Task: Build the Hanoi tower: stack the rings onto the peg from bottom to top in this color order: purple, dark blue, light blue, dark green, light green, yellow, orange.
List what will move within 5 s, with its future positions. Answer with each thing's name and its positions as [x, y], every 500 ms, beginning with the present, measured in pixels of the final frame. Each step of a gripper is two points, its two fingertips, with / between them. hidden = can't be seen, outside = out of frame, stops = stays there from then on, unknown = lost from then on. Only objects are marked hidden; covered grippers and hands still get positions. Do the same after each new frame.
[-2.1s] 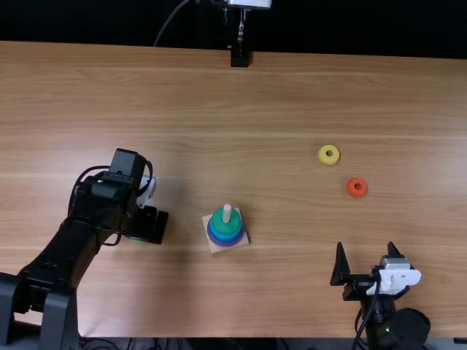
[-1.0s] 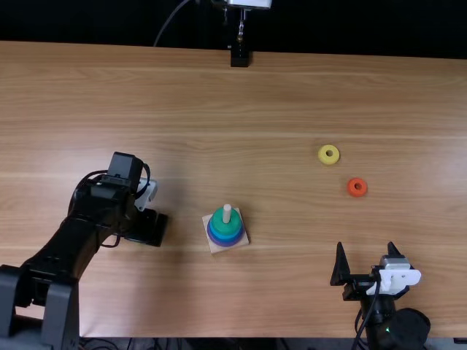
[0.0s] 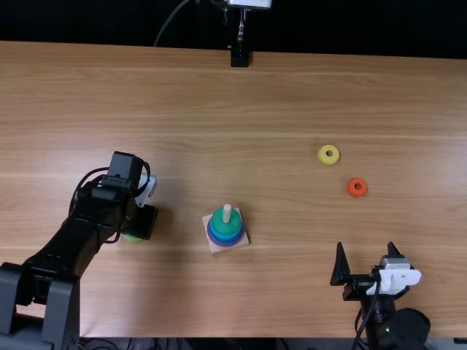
light green ring: [133, 231] [127, 222] [145, 203] [178, 202] [212, 204] [224, 207] [227, 210] [227, 213] [227, 216] stops
robot's left gripper: [125, 221]/[148, 227] [119, 213]/[143, 219] [132, 189]/[159, 195] [179, 174]/[207, 180] [206, 189]/[234, 195] [217, 195]/[244, 201] [217, 196]/[244, 201] [217, 196]/[244, 202] [217, 198]/[244, 204] [207, 202]/[247, 210] [170, 139]/[216, 138]

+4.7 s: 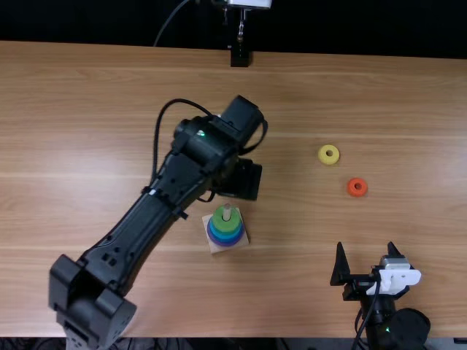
robot's left gripper: [206, 182]/[248, 188] [132, 151]/[179, 146] [80, 222]/[125, 215] [85, 240]/[132, 244] [83, 238]/[130, 243] [84, 245]/[131, 249] stops
robot's right gripper: [339, 243]/[387, 242] [339, 243]/[387, 242] [339, 243]/[387, 242] [339, 243]/[387, 242] [339, 244]/[387, 242] [339, 244]/[387, 242] [339, 244]/[387, 242] [339, 244]/[387, 242] [339, 244]/[387, 242] [361, 232]/[415, 233] [360, 178]/[410, 180]

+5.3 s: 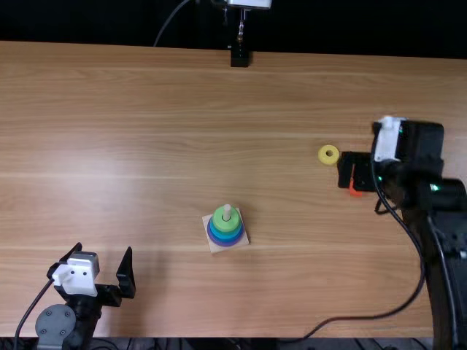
robot's right gripper: [338, 161]/[384, 160] [310, 151]/[351, 149] [303, 150]/[342, 152] [302, 147]/[340, 149] [304, 148]/[338, 150] [306, 150]/[333, 152] [310, 151]/[330, 153] [303, 153]/[324, 153] [279, 173]/[301, 166] [248, 194]/[271, 180] [231, 207]/[253, 192]

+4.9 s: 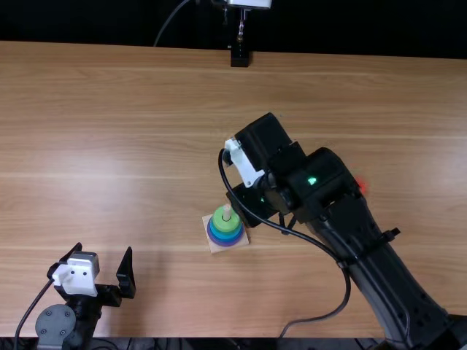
robot's right gripper: [232, 206]/[254, 191] [224, 210]/[246, 196] [218, 213]/[239, 199] [214, 216]/[235, 202] [211, 219]/[235, 204] [202, 215]/[239, 196] [256, 184]/[300, 174] [306, 173]/[352, 174] [334, 165]/[377, 172] [341, 173]/[381, 179] [338, 184]/[378, 188]

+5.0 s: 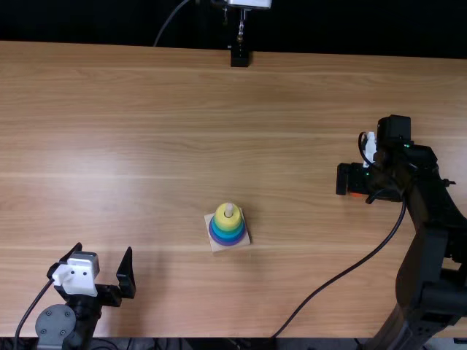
robot's right gripper: [338, 184]/[378, 188] [342, 181]/[375, 184] [349, 182]/[368, 183] [338, 165]/[358, 164] [283, 175]/[303, 167] [228, 194]/[248, 182] [219, 201]/[239, 189] [219, 204]/[239, 191] [217, 205]/[237, 193] [216, 206]/[235, 194] [215, 211]/[235, 198]

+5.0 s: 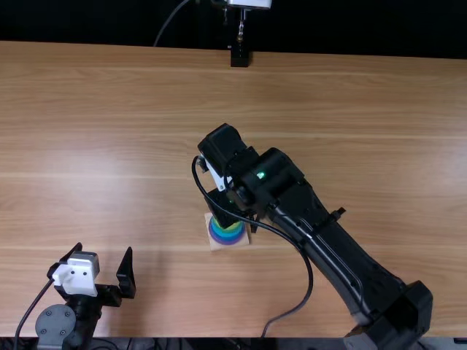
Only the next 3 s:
robot's right gripper: [215, 211]/[235, 198] [207, 209]/[240, 188] [295, 134]/[344, 127] [386, 177]/[447, 182] [348, 230]/[403, 223] [347, 236]/[398, 235] [342, 241]/[391, 240]

